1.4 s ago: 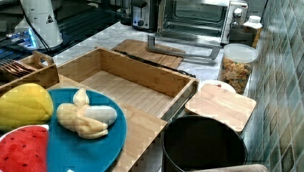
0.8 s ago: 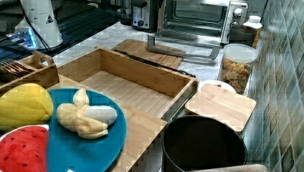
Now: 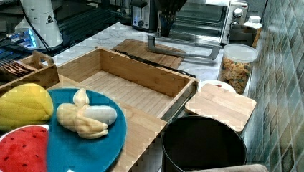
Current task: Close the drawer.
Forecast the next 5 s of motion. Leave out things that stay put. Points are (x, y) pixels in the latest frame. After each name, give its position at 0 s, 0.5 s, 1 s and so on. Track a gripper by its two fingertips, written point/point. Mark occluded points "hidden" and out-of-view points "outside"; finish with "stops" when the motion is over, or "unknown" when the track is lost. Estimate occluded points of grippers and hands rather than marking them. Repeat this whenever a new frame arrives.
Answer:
wooden drawer with black handle: (127, 87) (127, 87) (127, 87) (124, 89) (120, 93) (97, 111) (81, 124) (76, 128) stops
black robot gripper: (163, 36)/(167, 36) (159, 47)/(162, 47) (155, 57)/(158, 57) (150, 63)/(153, 64) (145, 67)/(148, 67) (118, 81)/(122, 82) (100, 91)/(103, 92) (93, 93)/(97, 94) stops

